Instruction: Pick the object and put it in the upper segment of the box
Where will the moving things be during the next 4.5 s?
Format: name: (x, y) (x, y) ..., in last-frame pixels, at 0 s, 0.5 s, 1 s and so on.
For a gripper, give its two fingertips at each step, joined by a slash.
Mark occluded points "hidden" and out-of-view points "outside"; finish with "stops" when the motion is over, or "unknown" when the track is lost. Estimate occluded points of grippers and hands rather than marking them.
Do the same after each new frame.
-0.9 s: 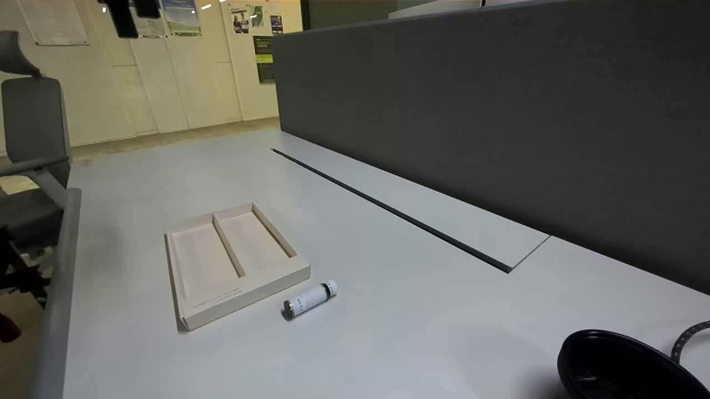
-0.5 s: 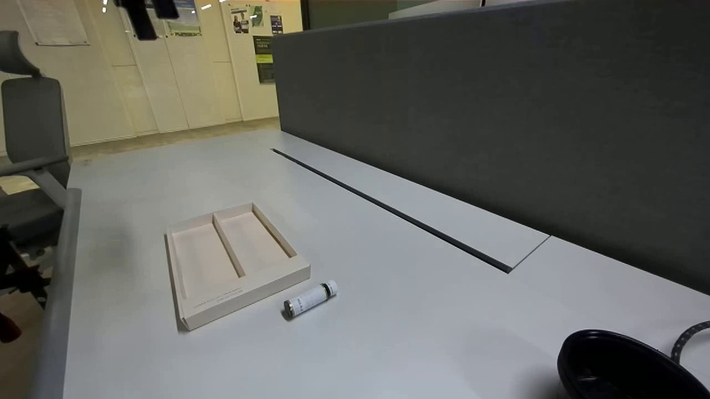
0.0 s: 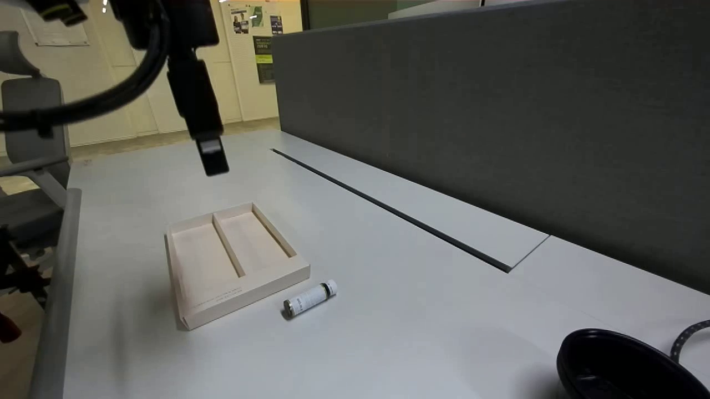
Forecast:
small white bottle: (309, 299) (309, 299) (309, 299) (311, 301) (316, 307) (293, 282) (269, 257) (256, 244) stops
black robot gripper: (217, 173)/(214, 133) (301, 250)/(277, 204) (316, 271)/(293, 234) (329, 321)/(308, 288) (323, 319)/(314, 305) (309, 283)/(289, 274) (295, 247)/(265, 244) (282, 219)/(247, 212) (277, 209)/(242, 197) (277, 209)/(242, 197)

